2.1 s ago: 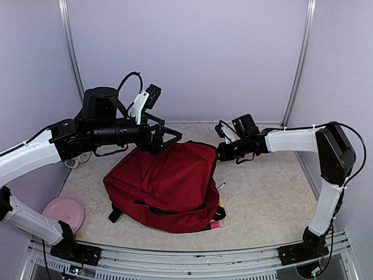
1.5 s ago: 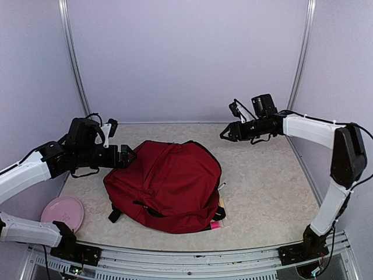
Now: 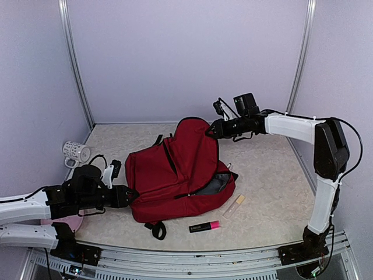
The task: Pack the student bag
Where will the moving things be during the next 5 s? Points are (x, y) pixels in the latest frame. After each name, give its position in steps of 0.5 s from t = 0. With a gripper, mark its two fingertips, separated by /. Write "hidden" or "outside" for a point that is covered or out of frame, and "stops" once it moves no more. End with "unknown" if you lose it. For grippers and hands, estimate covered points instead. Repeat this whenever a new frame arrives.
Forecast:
red backpack: (180, 178) (179, 178) (179, 178) (178, 179) (178, 179) (177, 178) (178, 178) (178, 177) (173, 178) (163, 177) (162, 177)
robot's left gripper: (131, 194)/(138, 194) (149, 178)/(165, 190) (139, 189)/(157, 202) (147, 193)/(156, 200) (151, 193)/(152, 194) (151, 188)/(152, 189) (150, 188)/(151, 189) (146, 186)/(147, 186) (129, 168)/(130, 168) (122, 139)/(141, 151) (179, 179)/(186, 197)
robot's right gripper: (206, 133)/(211, 134) (202, 164)/(207, 158) (183, 208)/(183, 199) (178, 203)/(178, 194) (182, 194)/(182, 194) (189, 184)/(189, 184) (214, 182)/(214, 182) (229, 163)/(229, 163) (219, 163)/(219, 163) (205, 168)/(205, 168) (206, 168)/(206, 168)

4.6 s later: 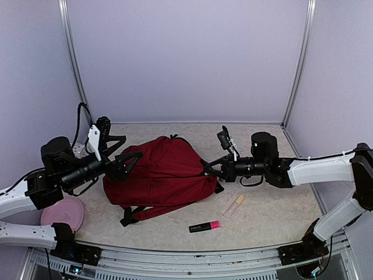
red backpack: (161, 177) (162, 177) (164, 178) (169, 180) (165, 180) (166, 185) (163, 193) (162, 195) (157, 200) (151, 205) (152, 210)
robot's left gripper: (127, 140)/(143, 154) (182, 177)/(189, 194) (188, 179)/(188, 179) (175, 176)/(175, 176) (149, 176)/(149, 177) (167, 166)/(177, 190) (195, 169)/(205, 183) (193, 180)/(194, 181) (168, 187)/(168, 188) (160, 200)/(160, 201) (160, 211)/(160, 212)
robot's right gripper: (204, 168)/(204, 168) (206, 168)/(206, 168) (207, 166)/(207, 166) (218, 153)/(218, 153) (222, 145)/(222, 145) (210, 147)/(210, 147) (198, 148)/(198, 148) (206, 145)/(206, 145) (200, 156)/(200, 156) (218, 144)/(218, 144) (215, 182)/(211, 172)

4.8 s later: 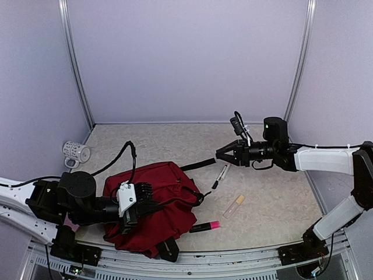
red backpack: (152, 208) (152, 211) (152, 211) (152, 211) (152, 211) (152, 211) (161, 213) (164, 215) (160, 204) (155, 186) (154, 179)
robot's left gripper: (161, 205)/(161, 206) (159, 214)/(160, 215) (159, 214)/(160, 215) (159, 214)/(159, 215) (158, 215)/(158, 217) (159, 219)/(159, 221) (165, 211)/(168, 249) (127, 183)/(147, 192) (135, 164)/(154, 169) (133, 119)/(154, 129) (156, 186)/(170, 209)
robot's right gripper: (216, 156)/(217, 154) (210, 202)/(205, 191) (206, 206)/(203, 200) (207, 202)/(205, 198) (206, 198)/(206, 198) (202, 181)/(202, 181) (204, 184)/(204, 184) (202, 183)/(202, 183) (194, 192)/(194, 192) (188, 192)/(188, 192) (190, 185)/(190, 185)

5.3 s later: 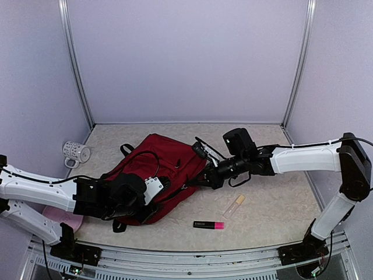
red backpack: (154, 178) (159, 180) (158, 185) (156, 187) (156, 187) (156, 187) (156, 187) (156, 188) (156, 188) (156, 188) (162, 191)
robot's left gripper: (155, 197)/(163, 207) (161, 199)/(161, 199) (173, 197)/(184, 220) (170, 164)/(184, 168) (176, 173)/(188, 176) (186, 172)/(186, 172) (157, 161)/(158, 161) (140, 161)/(141, 161) (142, 160)/(142, 160) (137, 159)/(137, 159) (122, 158)/(122, 158)
robot's right gripper: (193, 182)/(193, 182) (199, 175)/(199, 175) (209, 165)/(213, 164) (195, 163)/(201, 165) (189, 169)/(189, 169) (189, 165)/(189, 165) (192, 165)/(192, 165) (195, 164)/(197, 164) (164, 161)/(172, 152) (166, 175)/(171, 167) (176, 169)/(176, 169)

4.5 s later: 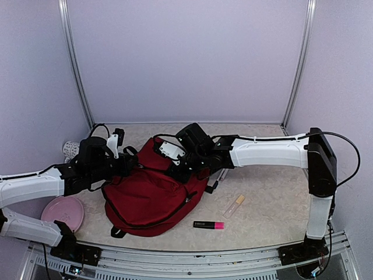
red backpack: (156, 188) (163, 191) (169, 194) (173, 195) (170, 195) (162, 194) (146, 192) (148, 193) (154, 195) (159, 197) (159, 197)
black highlighter with pink cap: (209, 225) (212, 224) (216, 224) (218, 223) (218, 223) (218, 223) (218, 223) (219, 222) (217, 197) (179, 166) (158, 163)
robot's left gripper: (136, 159)/(136, 159) (121, 159)/(122, 159) (126, 164)/(127, 164) (132, 160)/(150, 167) (142, 158)/(157, 165) (124, 145)/(125, 145) (117, 153)/(118, 153) (116, 154)/(117, 154) (133, 160)/(134, 160) stops
robot's right gripper: (168, 174)/(172, 167) (176, 168)/(176, 168) (181, 152)/(181, 152) (179, 148)/(179, 148) (178, 149)/(178, 149) (194, 146)/(199, 137) (205, 220)/(216, 207) (215, 225)/(218, 221) (216, 203)/(219, 200) (171, 158)/(172, 152) (155, 165)/(155, 160)

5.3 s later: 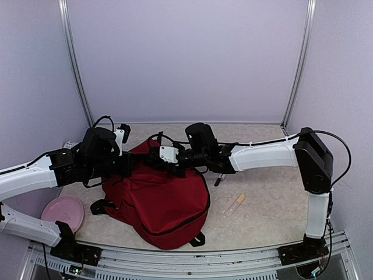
black highlighter with pink cap: (156, 164) hidden (153, 174) (154, 176) (154, 176) (154, 176) (154, 176) hidden hidden (153, 176) (153, 176)
pale highlighter with yellow cap: (234, 206) (234, 206) (234, 206) (234, 206) (233, 204) (230, 200) (163, 152) (149, 171) (147, 160) (152, 163) (152, 163)
robot's right gripper: (155, 165)/(155, 160) (153, 165)/(157, 147) (212, 155)/(227, 147) (230, 199)/(248, 196) (229, 207)/(235, 206) (229, 202)/(232, 201) (166, 151)/(167, 148) (148, 174)/(148, 170) (148, 165)/(149, 151) (180, 120)/(189, 108) (224, 170)/(232, 168)

